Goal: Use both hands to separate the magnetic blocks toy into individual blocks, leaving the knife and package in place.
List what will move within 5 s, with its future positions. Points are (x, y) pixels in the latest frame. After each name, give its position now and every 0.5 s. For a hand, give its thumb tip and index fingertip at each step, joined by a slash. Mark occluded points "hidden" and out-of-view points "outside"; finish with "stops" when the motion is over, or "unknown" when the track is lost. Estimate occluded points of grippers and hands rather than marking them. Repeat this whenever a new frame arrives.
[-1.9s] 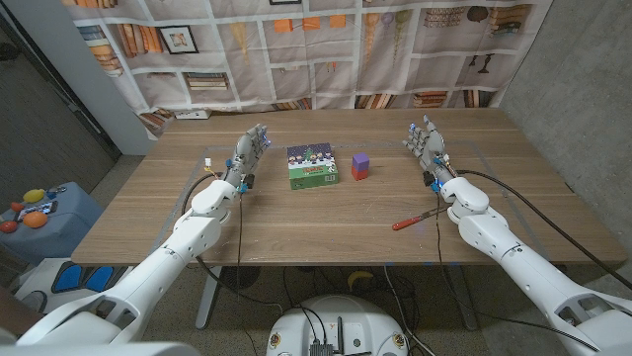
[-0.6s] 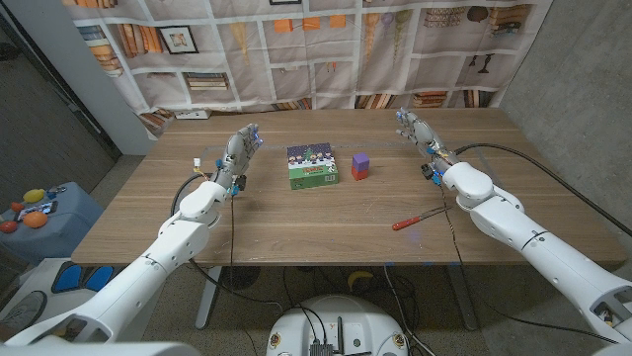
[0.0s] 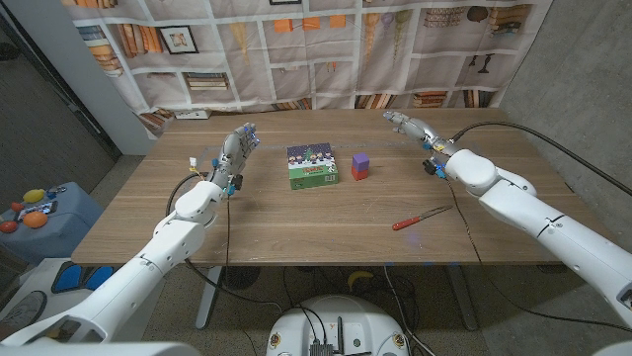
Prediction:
left robot hand: (248, 124)/(254, 126) (246, 125)/(252, 127) (242, 125)/(248, 127) (240, 125)/(246, 127) (239, 126)/(245, 128) (238, 127)/(244, 129) (237, 128)/(243, 130) (235, 130)/(242, 132) stops
right robot hand: (388, 120)/(384, 114) (372, 128)/(378, 116) (370, 139)/(373, 120) (369, 147)/(367, 122) (367, 152)/(361, 126) (365, 158)/(357, 132) (364, 164)/(354, 138) (366, 168)/(354, 143) (366, 169)/(354, 147) stops

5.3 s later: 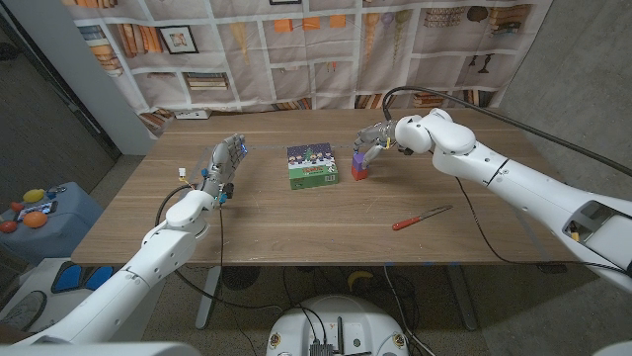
purple magnetic cube: (360, 161) (360, 161) (361, 160) (362, 158) (362, 154) (363, 148) (364, 140) (364, 133) (363, 128) (363, 123) (363, 119)
red magnetic cube: (359, 172) (359, 172) (360, 171) (360, 169) (360, 166) (360, 160) (357, 152) (355, 145) (353, 138) (351, 131) (349, 125)
left robot hand: (237, 134)/(244, 136) (238, 135)/(244, 137) (238, 136)/(244, 138) (238, 136)/(244, 138) (238, 136)/(244, 138) (241, 133)/(246, 136) (249, 130)/(250, 134) (258, 126)/(255, 131) (268, 123)/(265, 128) (278, 120)/(274, 125) (289, 118)/(284, 122)
right robot hand: (362, 166)/(355, 151) (361, 166)/(356, 151) (362, 165)/(357, 151) (362, 163)/(358, 148) (362, 159)/(360, 144) (362, 153)/(362, 137) (362, 145)/(365, 129) (363, 137)/(367, 122) (363, 131)/(368, 117) (364, 124)/(370, 111) (365, 120)/(371, 107)

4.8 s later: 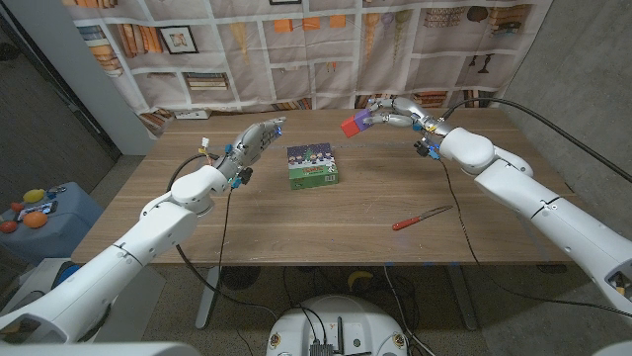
red magnetic cube: (350, 127) (349, 122) (349, 118) (348, 115) stops
left robot hand: (284, 119)/(279, 123) (297, 117)/(291, 121) (310, 116)/(303, 120) (322, 115)/(314, 119) (330, 117)/(323, 119) (336, 117)/(331, 118) (335, 117)/(334, 117) (338, 117)/(334, 117) stops

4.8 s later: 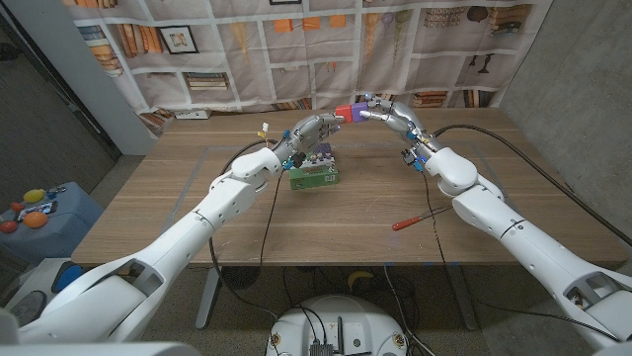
purple magnetic cube: (359, 112) (360, 112) (361, 112) (361, 113) (363, 113) (364, 113) (368, 113) (373, 115) (377, 119) (380, 124) (382, 132)
red magnetic cube: (344, 114) (345, 115) (346, 115) (346, 116) (346, 116) (344, 116) (340, 116) (336, 116) (332, 118) (327, 119) (325, 122)
left robot hand: (343, 118)/(335, 114) (344, 117)/(336, 112) (344, 116)/(337, 111) (345, 117)/(337, 111) (345, 117)/(337, 110) (343, 117)/(336, 109) (339, 117)/(332, 107) (336, 118)/(327, 107) (331, 120)/(322, 109) (327, 122)/(316, 112) (326, 124)/(315, 112)
right robot hand: (360, 113)/(368, 101) (361, 113)/(369, 101) (362, 113)/(370, 101) (362, 113)/(370, 102) (364, 113)/(371, 102) (365, 113)/(373, 102) (369, 113)/(376, 102) (374, 115)/(381, 104) (377, 119)/(385, 108) (378, 125)/(387, 113) (380, 133)/(389, 121)

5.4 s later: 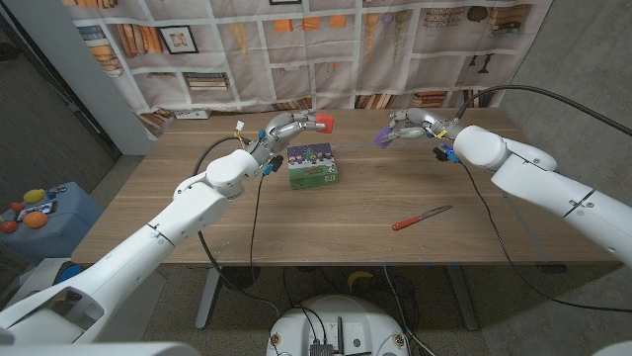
purple magnetic cube: (384, 137) (385, 143) (388, 149) (389, 154) (388, 159) (388, 164) (388, 168) (388, 171) (387, 175) (387, 178) (386, 180)
red magnetic cube: (324, 124) (325, 131) (322, 140) (319, 151) (317, 161) (317, 170) (318, 178) (320, 184) (322, 190) (324, 194) (326, 197)
left robot hand: (325, 126)/(314, 113) (326, 134)/(316, 122) (323, 143)/(313, 132) (322, 153)/(312, 141) (320, 165)/(312, 150) (320, 175)/(313, 158) (320, 185)/(315, 166) (322, 190)/(316, 172) (324, 196)/(318, 178) (326, 200)/(321, 182) (328, 203)/(323, 186)
right robot hand: (381, 139)/(390, 127) (386, 144)/(392, 132) (389, 149)/(394, 136) (389, 154)/(393, 141) (388, 159)/(392, 146) (386, 166)/(391, 151) (383, 173)/(390, 156) (383, 176)/(389, 159) (383, 179)/(388, 163) (384, 182)/(389, 166) (384, 184)/(388, 168)

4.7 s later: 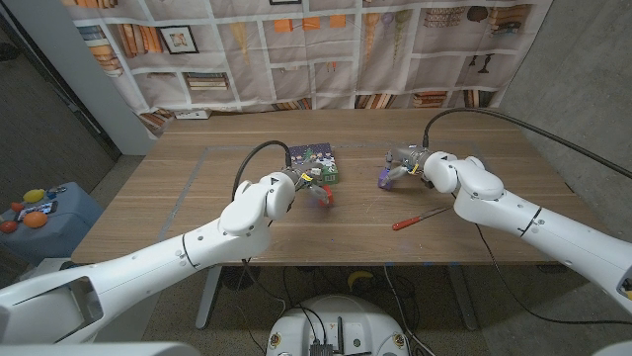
left robot hand: (327, 202)/(322, 184) (329, 204)/(324, 187) (329, 207)/(325, 191) (329, 211)/(324, 194) (327, 213)/(323, 196) (325, 213)/(322, 197) (325, 214)/(322, 195) (325, 212)/(322, 191) (326, 201)/(322, 178) (325, 189)/(319, 164) (319, 175)/(314, 154)
right robot hand: (384, 183)/(388, 167) (383, 185)/(388, 169) (383, 187)/(388, 170) (383, 188)/(387, 172) (383, 190)/(386, 172) (382, 191)/(385, 172) (381, 191)/(384, 172) (380, 189)/(383, 170) (378, 182)/(382, 165) (377, 174)/(381, 158) (376, 164)/(382, 148)

